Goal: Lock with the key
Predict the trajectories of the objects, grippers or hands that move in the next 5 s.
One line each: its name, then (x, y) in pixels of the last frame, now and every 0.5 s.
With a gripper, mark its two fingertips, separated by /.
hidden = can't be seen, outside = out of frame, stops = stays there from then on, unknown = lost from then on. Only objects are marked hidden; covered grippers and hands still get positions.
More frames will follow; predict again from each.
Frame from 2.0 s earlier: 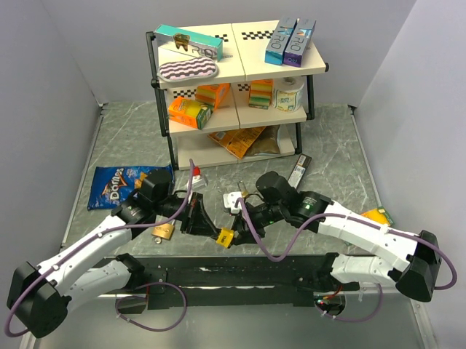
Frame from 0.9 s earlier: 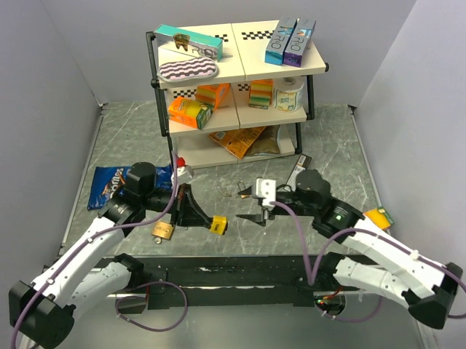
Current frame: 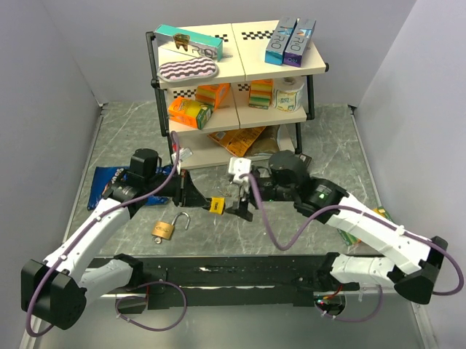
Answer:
yellow padlock: (216, 205) (212, 205) (210, 204) hidden hidden hidden hidden (209, 195) stops
robot's left gripper: (209, 204)/(210, 204) (209, 202)/(209, 202) (209, 202)/(209, 202) (208, 202)/(209, 202) (191, 193)/(203, 189) (143, 173)/(155, 160) (137, 171)/(150, 158) (138, 173)/(151, 161) (139, 174)/(153, 163) (133, 173)/(151, 167) (150, 191)/(166, 205)
robot's right gripper: (225, 209)/(229, 181) (212, 215)/(213, 188) (210, 213)/(210, 191) (210, 213)/(210, 196) (210, 211)/(211, 196) (199, 201)/(208, 192) (204, 201)/(215, 196) (203, 197)/(215, 193) (198, 198)/(216, 193) (200, 191)/(221, 182) (217, 207)/(235, 193)

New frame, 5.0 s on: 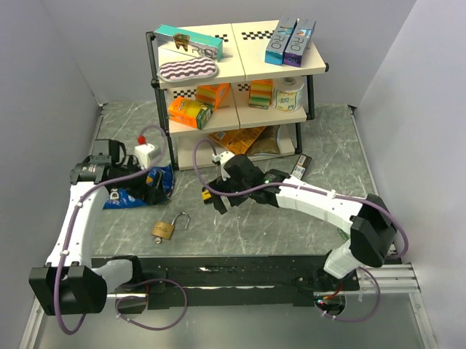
large brass padlock: (167, 227) (167, 227) (167, 227) (167, 227) hidden (191, 201) (211, 191) (216, 181) (218, 178) (220, 176) (221, 175)
robot's left gripper: (149, 188)/(166, 199) (158, 215)/(159, 241) (170, 216)/(166, 238) (170, 221)/(167, 238) (171, 223)/(170, 236) (185, 200)/(190, 212) (206, 178)/(218, 180) (208, 171)/(221, 168) (212, 171)/(224, 166) (214, 169)/(226, 163) (213, 168)/(225, 161)
robot's right gripper: (216, 206)/(235, 193) (228, 198)/(246, 187) (228, 201)/(245, 189) (229, 200)/(246, 189) (233, 200)/(250, 189) (244, 183)/(263, 172) (240, 183)/(258, 174) (226, 181)/(242, 177) (219, 179)/(231, 178) (217, 174)/(222, 173) (218, 172)/(221, 172)

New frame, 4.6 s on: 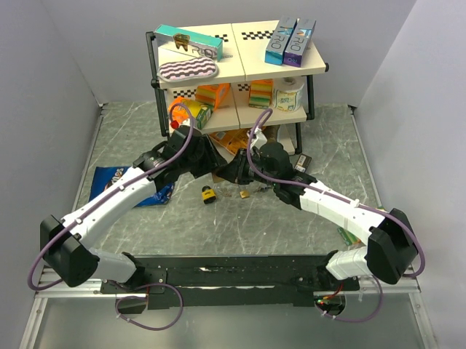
large brass padlock: (220, 176) (222, 174) (230, 174) (235, 178) (235, 182) (235, 183) (234, 183) (234, 183) (235, 183) (236, 185) (241, 199)
robot's left gripper: (214, 168)/(226, 162) (209, 167)/(227, 156) (194, 156)/(213, 166) (198, 176)/(209, 201) (211, 173)/(218, 192) (217, 179)/(219, 183) (218, 178)/(222, 189) (219, 180)/(221, 186) (219, 180)/(221, 188) (222, 185)/(223, 186) (225, 206)/(225, 207)
robot's right gripper: (218, 173)/(220, 173) (222, 174)/(225, 174) (235, 174)/(237, 174) (241, 182)/(241, 180) (242, 185)/(242, 183) (242, 186)/(241, 184) (242, 186)/(241, 183) (241, 186)/(240, 184) (241, 186)/(240, 184) (242, 187)/(240, 179) (251, 205)/(250, 179)

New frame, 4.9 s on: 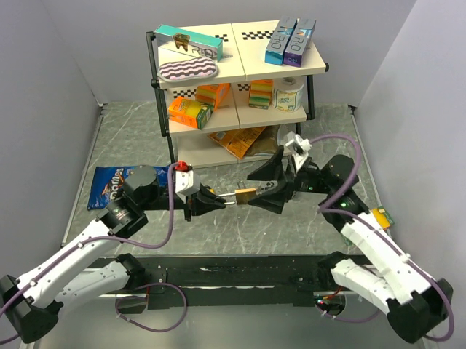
large brass padlock: (240, 197) (243, 208) (245, 209) (245, 209) (243, 211) (244, 218) (245, 221) (245, 216) (237, 212) stops
small silver key: (260, 193) (262, 209) (264, 209) hidden hidden hidden hidden hidden (253, 212) stops
robot's left gripper: (225, 203)/(225, 204) (226, 216)/(226, 217) (228, 215)/(228, 215) (228, 216)/(228, 217) (228, 220)/(228, 220) (232, 227)/(232, 228) (236, 232)/(236, 233) (236, 223)/(236, 224) (224, 216)/(224, 217) stops
robot's right gripper: (248, 199)/(247, 177) (257, 223)/(252, 195) (250, 222)/(246, 209) (246, 216)/(245, 211) (245, 219)/(243, 214) (243, 226)/(241, 221) (242, 230)/(240, 226) (239, 224)/(238, 219) (252, 217)/(250, 202) (252, 218)/(251, 208) (251, 212)/(251, 212)

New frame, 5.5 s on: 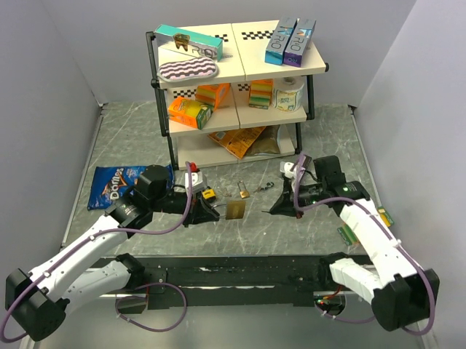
large brass padlock: (231, 210) (229, 212) (228, 212) (228, 212) (228, 214) (233, 219) (240, 217) (242, 216) hidden (250, 207) (251, 212)
small silver key: (267, 212) (273, 209) (274, 210) (274, 214) (274, 218) hidden hidden hidden hidden (275, 220) (275, 220)
robot's left gripper: (219, 217)/(219, 217) (217, 218)/(217, 219) (216, 219)/(216, 219) (217, 219)/(217, 220) (217, 220)/(217, 220) (222, 225)/(222, 226) (232, 221)/(232, 222) (234, 220)/(235, 220) (235, 220)/(235, 220) (219, 193)/(228, 197) (195, 166)/(207, 169)
robot's right gripper: (270, 211)/(270, 211) (275, 209)/(275, 209) (274, 209)/(274, 209) (275, 211)/(275, 211) (271, 218)/(276, 212) (262, 216)/(268, 191) (247, 228)/(248, 200) (241, 225)/(243, 198) (240, 223)/(242, 203) (247, 220)/(255, 203) (241, 216)/(257, 209)

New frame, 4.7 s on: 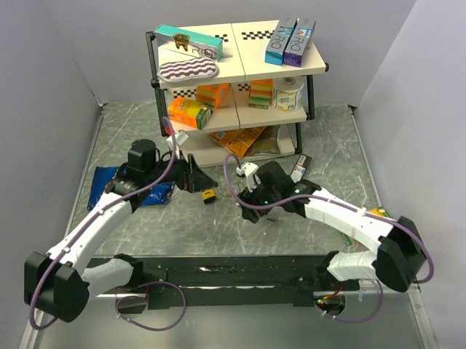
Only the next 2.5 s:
large brass padlock: (250, 207) (250, 213) (248, 216) (247, 219) stops
robot's left gripper: (207, 178)/(217, 184) (192, 162)/(205, 165) (190, 159)/(203, 161) (188, 158)/(201, 160) (187, 160)/(200, 161) (176, 160)/(193, 168)
robot's right gripper: (243, 216)/(255, 203) (238, 214)/(255, 211) (237, 219)/(254, 217) (238, 221)/(255, 220) (235, 220)/(257, 220) (244, 183)/(266, 173)

